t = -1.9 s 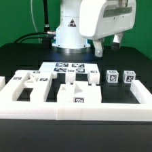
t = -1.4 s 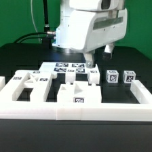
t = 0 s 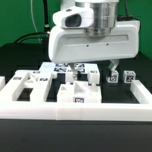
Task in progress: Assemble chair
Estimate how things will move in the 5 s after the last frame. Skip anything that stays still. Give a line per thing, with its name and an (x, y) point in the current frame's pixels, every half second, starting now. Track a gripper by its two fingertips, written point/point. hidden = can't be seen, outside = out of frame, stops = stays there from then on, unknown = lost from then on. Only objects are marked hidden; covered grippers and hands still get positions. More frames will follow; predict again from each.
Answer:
white chair seat: (79, 93) (79, 93) (79, 93) (79, 93) (79, 93) (89, 94) (109, 95) (116, 96) stops
gripper: (80, 79)/(107, 77) (82, 86)/(110, 87) (85, 96)/(112, 96) (90, 97)/(106, 97) (98, 97)/(99, 97) (106, 97)/(107, 97) (130, 99)/(132, 99) (135, 100)/(137, 100) (118, 98)/(137, 98) (105, 83)/(134, 82) (101, 77)/(129, 77)

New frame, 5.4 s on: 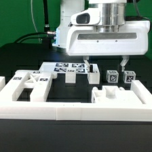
white chair leg: (94, 76) (94, 76) (94, 76) (94, 76) (94, 76) hidden hidden hidden (94, 64) (96, 61) (98, 62)
gripper: (94, 72)/(119, 72) (91, 73)/(115, 73) (80, 69)/(103, 69) (80, 72)/(103, 71) (81, 75)/(104, 74) (82, 77)/(104, 77) (86, 78)/(100, 77) (88, 72)/(98, 71) (88, 66)/(98, 65) (90, 56)/(101, 56) (92, 58)/(104, 57)

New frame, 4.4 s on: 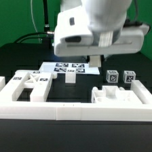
white chair leg: (95, 60) (98, 61) (101, 64) (105, 68) (113, 67) (121, 69) (129, 74) (133, 78) (135, 81) (138, 85) (138, 85)
gripper: (89, 61)/(100, 60) (91, 57)/(103, 57) (93, 55)/(106, 54) (102, 52)/(115, 52) (105, 53)/(118, 53) (118, 53)/(131, 53) (128, 59)/(141, 59) (127, 63)/(139, 63) (130, 64)/(142, 64) (133, 70)/(145, 69) (126, 70)/(151, 69)

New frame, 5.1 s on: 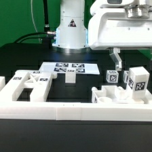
white chair seat: (117, 96) (117, 96) (117, 96) (117, 96) (117, 96) (117, 96) (117, 96) (115, 95) (120, 95) (123, 96) (124, 96)
white chair leg: (138, 85) (138, 85) (138, 85) (138, 85) (138, 85) (138, 85) (138, 85) (135, 84) (137, 84) (140, 85) (141, 85)
gripper: (125, 69)/(150, 69) (119, 62)/(147, 62) (118, 64)/(145, 63) (120, 68)/(146, 65) (121, 74)/(150, 71) (127, 76)/(151, 73) (132, 75)/(145, 74) (130, 73)/(144, 74) (134, 72)/(146, 75) (140, 73)/(147, 76) (142, 72)/outside

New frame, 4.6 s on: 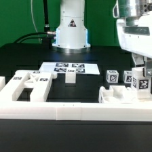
gripper: (143, 73)/(149, 76) (140, 71)/outside (136, 72)/outside (130, 73)/outside (128, 74)/outside (131, 74)/outside (137, 74)/(151, 73) (136, 74)/(150, 75) (137, 74)/(147, 76) (138, 74)/(144, 77) (135, 73)/outside

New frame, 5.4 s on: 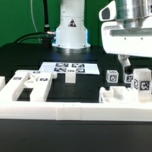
gripper: (130, 74)/outside (127, 75)/outside (131, 78)/outside (138, 79)/outside (137, 79)/(151, 79) (137, 78)/(149, 80) (139, 78)/(147, 81) (130, 76)/outside (126, 77)/outside (129, 78)/outside (135, 79)/outside

